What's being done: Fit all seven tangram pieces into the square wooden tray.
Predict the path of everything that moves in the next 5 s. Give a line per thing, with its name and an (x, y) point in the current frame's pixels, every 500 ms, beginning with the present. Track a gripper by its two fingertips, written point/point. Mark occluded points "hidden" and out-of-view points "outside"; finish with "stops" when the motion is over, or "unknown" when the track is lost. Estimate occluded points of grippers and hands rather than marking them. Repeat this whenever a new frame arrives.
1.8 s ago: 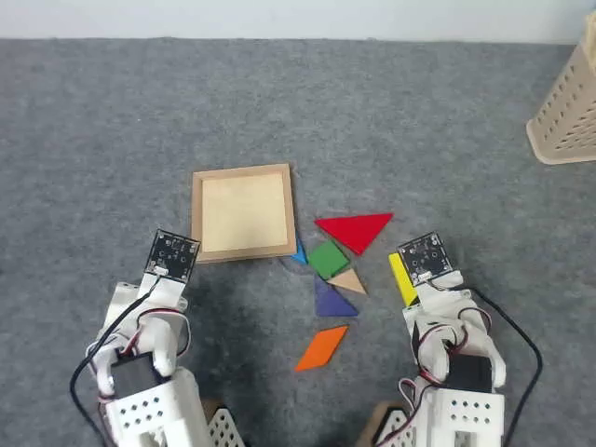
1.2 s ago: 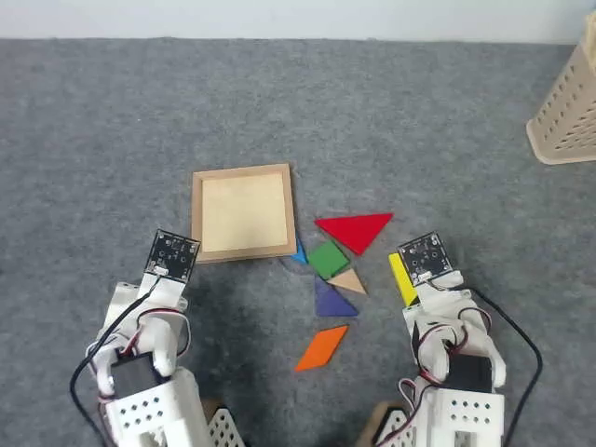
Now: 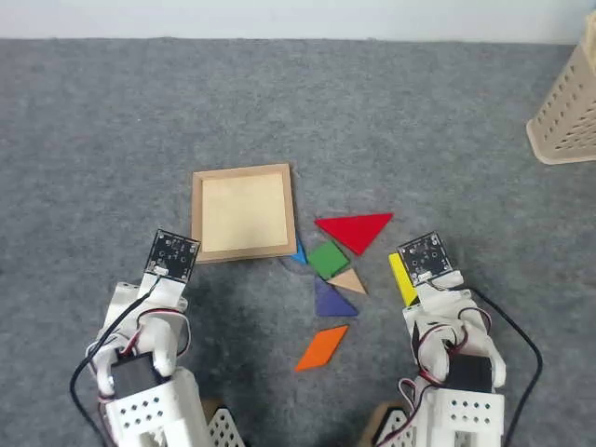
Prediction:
large red triangle: (356, 230) (356, 230) (356, 230) (356, 230) (356, 230) (356, 230) (356, 230) (356, 230) (355, 226) (326, 214) (279, 197)
right gripper: (425, 305)/(432, 304) (422, 307)/(429, 305) (418, 309)/(426, 307) (399, 294)/(406, 291) (369, 268)/(376, 263) (339, 242)/(345, 236) (352, 244)/(355, 222) (362, 250)/(361, 218) (360, 247)/(358, 213) (329, 234)/(328, 200) (280, 217)/(280, 184)

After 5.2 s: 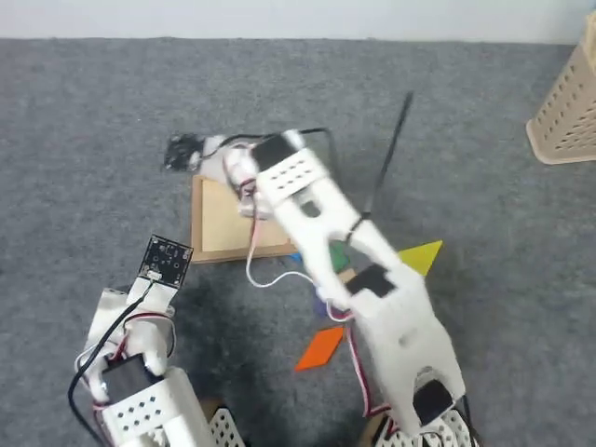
square wooden tray: (244, 213) (244, 213) (244, 213) (244, 213) (243, 212) (245, 211) (254, 215) (260, 220) stops
large red triangle: (260, 191) (252, 189) (252, 189) (252, 189) (251, 188) (254, 187) (265, 191) (262, 192) (255, 193) (253, 196) (248, 203)
right gripper: (260, 210)/(261, 177) (251, 210)/(252, 175) (292, 152)/(305, 132) (320, 174)/(329, 166) (288, 205)/(296, 199) (288, 201)/(296, 195) (294, 196)/(301, 191) (286, 193)/(293, 188) (264, 192)/(271, 187) (274, 187)/(282, 182) (287, 189)/(296, 184)

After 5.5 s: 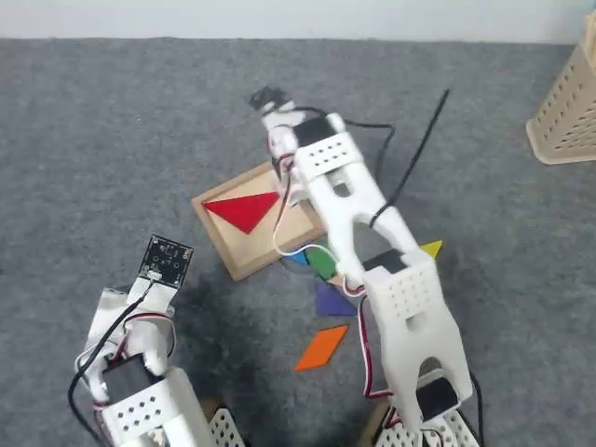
square wooden tray: (260, 220) (283, 207) (307, 195) (334, 187) (361, 197) (362, 211) (354, 225) stops
large red triangle: (243, 210) (268, 198) (294, 186) (323, 178) (351, 186) (351, 199) (341, 213) (339, 216) (340, 213) (346, 200) (345, 200)
right gripper: (300, 191)/(310, 185) (325, 189)/(335, 185) (350, 188)/(361, 185) (378, 188)/(389, 186) (404, 199)/(416, 198) (406, 211)/(417, 210) (400, 221)/(411, 219) (378, 209)/(387, 205) (360, 209)/(367, 205) (371, 188)/(380, 184) (390, 178)/(400, 175)

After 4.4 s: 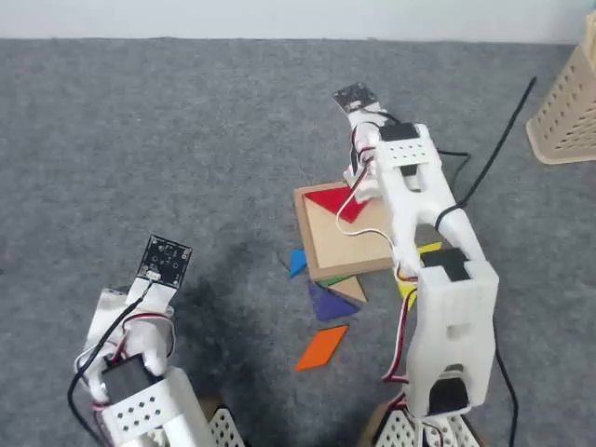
square wooden tray: (352, 228) (352, 228) (352, 227) (352, 225) (351, 222) (351, 222) (354, 213) (359, 202) (371, 199) (374, 208) (374, 219)
large red triangle: (346, 200) (346, 200) (345, 199) (344, 197) (344, 195) (344, 195) (348, 187) (354, 178) (373, 175) (377, 183) (376, 194)
large yellow triangle: (413, 270) (413, 270) (413, 270) (413, 270) (413, 270) (413, 270) (413, 270) (413, 270) (413, 270) (412, 278) (412, 289)
small tan triangle: (349, 288) (349, 288) (349, 288) (349, 288) (349, 288) (349, 288) (349, 288) (349, 288) (349, 288) (352, 293) (355, 299)
right gripper: (367, 191)/(375, 187) (389, 176)/(399, 172) (391, 188)/(404, 185) (393, 197)/(409, 194) (391, 188)/(412, 188) (392, 182)/(410, 181) (396, 183)/(411, 182) (401, 185)/(412, 185) (415, 191)/(426, 191) (418, 200)/(429, 200) (418, 210)/(429, 209)

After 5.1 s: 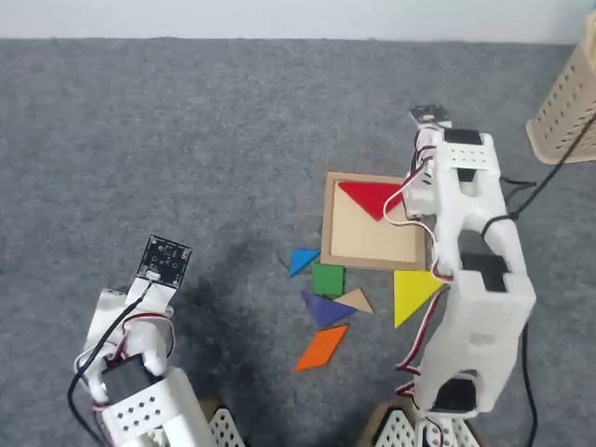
large yellow triangle: (412, 291) (412, 291) (412, 291) (413, 291) (415, 291) (417, 290) (420, 289) (421, 289) (433, 289) (469, 277) (473, 277)
right gripper: (418, 212)/(429, 211) (416, 233)/(427, 231) (413, 253)/(424, 251) (411, 274)/(422, 270) (393, 284)/(404, 280) (413, 286)/(425, 284) (460, 283)/(472, 283) (405, 293)/(415, 290) (413, 299)/(424, 296) (462, 276)/(476, 274) (445, 256)/(480, 262)

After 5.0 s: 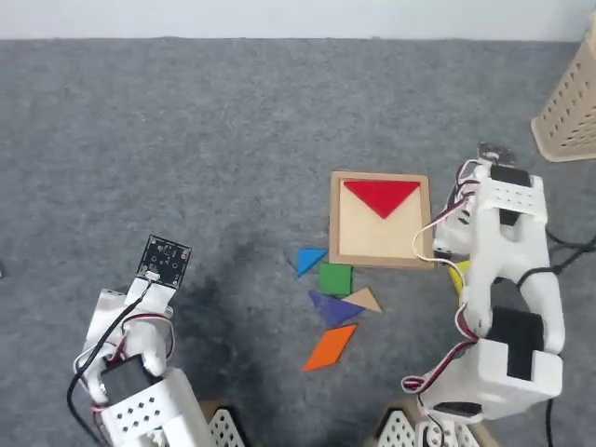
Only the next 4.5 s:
large yellow triangle: (473, 277) (474, 277) (477, 287) (477, 285) (474, 273) (418, 237) (349, 216) (342, 223) (353, 222) (359, 222)
right gripper: (445, 256)/(480, 262) (442, 252)/(481, 263) (446, 266)/(483, 276) (466, 273)/(484, 277) (472, 259)/(484, 263) (413, 224)/(426, 224) (342, 205)/(353, 202) (335, 209)/(347, 208) (344, 204)/(367, 203) (352, 210)/(370, 207)

